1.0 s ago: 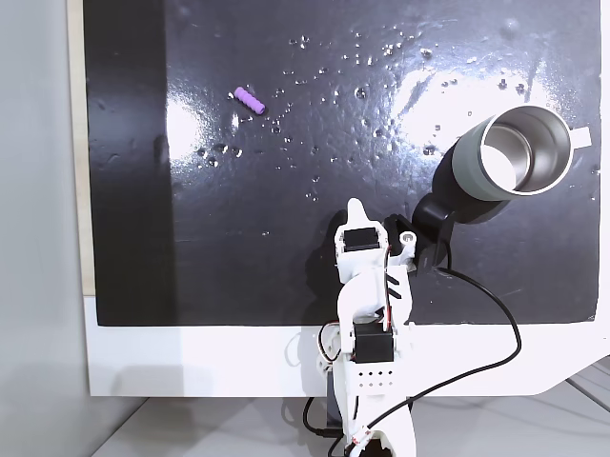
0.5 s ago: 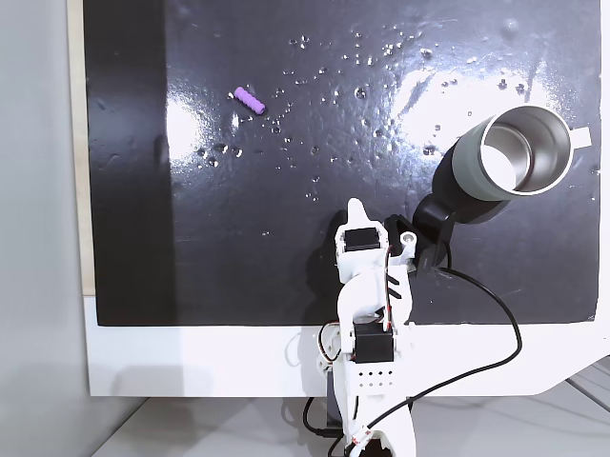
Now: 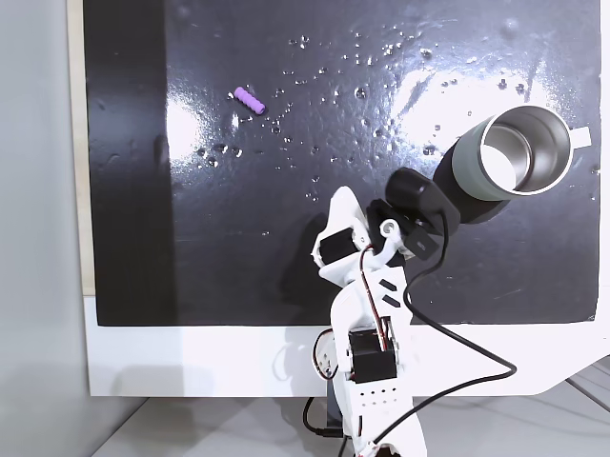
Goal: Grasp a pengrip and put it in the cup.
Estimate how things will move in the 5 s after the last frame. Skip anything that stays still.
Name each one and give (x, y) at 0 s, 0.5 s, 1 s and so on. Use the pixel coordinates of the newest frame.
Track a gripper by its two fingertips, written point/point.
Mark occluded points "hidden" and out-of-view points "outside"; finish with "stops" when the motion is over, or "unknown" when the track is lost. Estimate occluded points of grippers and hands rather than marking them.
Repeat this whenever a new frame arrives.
gripper: (349, 188)/(349, 188) (331, 134)/(331, 134) (313, 87)/(313, 87) (277, 78)/(267, 80) (259, 98)/(228, 113) (258, 104)/(229, 123) (256, 98)/(230, 118) (257, 93)/(252, 96) (257, 90)/(256, 91) (329, 67)/(328, 67) (479, 116)/(478, 116)

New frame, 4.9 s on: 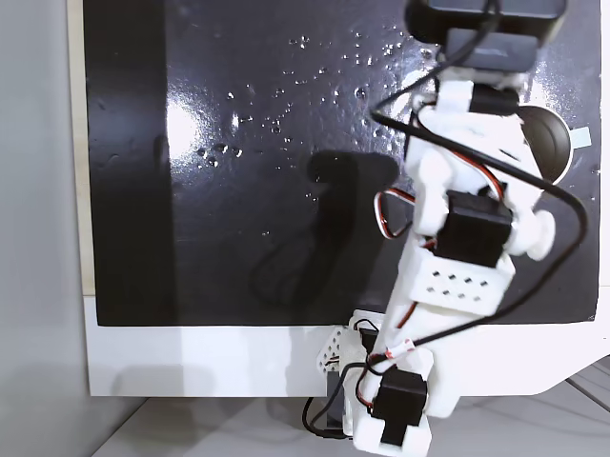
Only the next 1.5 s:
gripper: (458, 95)/(457, 95) (522, 174)/(521, 173) (550, 148)/(549, 147) (535, 162)/(483, 140)

